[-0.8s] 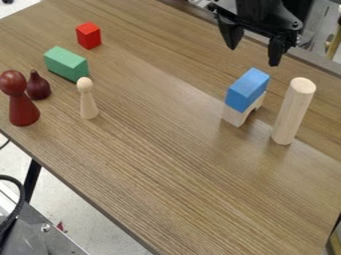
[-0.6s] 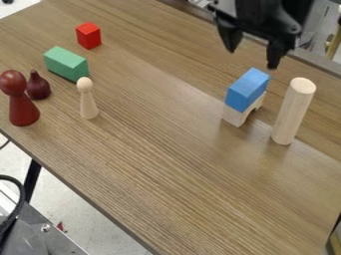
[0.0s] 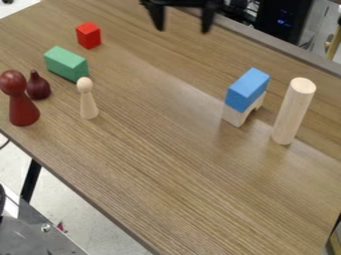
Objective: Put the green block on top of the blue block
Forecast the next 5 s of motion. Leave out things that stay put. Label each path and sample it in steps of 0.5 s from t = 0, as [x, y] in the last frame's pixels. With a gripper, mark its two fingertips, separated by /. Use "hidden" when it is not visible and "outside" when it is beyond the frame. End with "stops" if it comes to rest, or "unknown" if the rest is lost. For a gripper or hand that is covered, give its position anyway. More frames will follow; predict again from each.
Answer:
green rectangular block: [66, 64] [66, 64] [66, 64] [66, 64] [66, 64] [66, 64] [98, 47] [138, 26] [177, 16] [216, 24] [237, 36]
black robot gripper: [160, 31]/[205, 34] [116, 29]/[156, 27] [86, 34]/[121, 28] [78, 50]/[106, 41] [72, 61]/[97, 51] [66, 71]/[90, 60] [92, 55]/[117, 46] [126, 32]/[154, 26] [160, 20]/[190, 19] [196, 26]/[225, 32] [215, 36]/[245, 47]

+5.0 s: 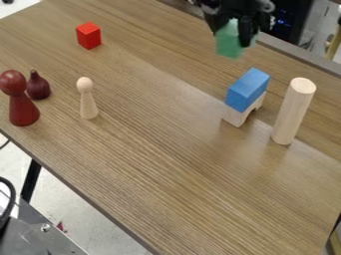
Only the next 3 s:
green rectangular block: [237, 36] [247, 51] [253, 65] [249, 71] stops
black robot gripper: [215, 36]/[245, 47] [226, 50]/[255, 63] [232, 63]/[261, 78] [229, 69]/[257, 83] [229, 68]/[259, 84] [230, 67]/[263, 85] [228, 70]/[267, 89]

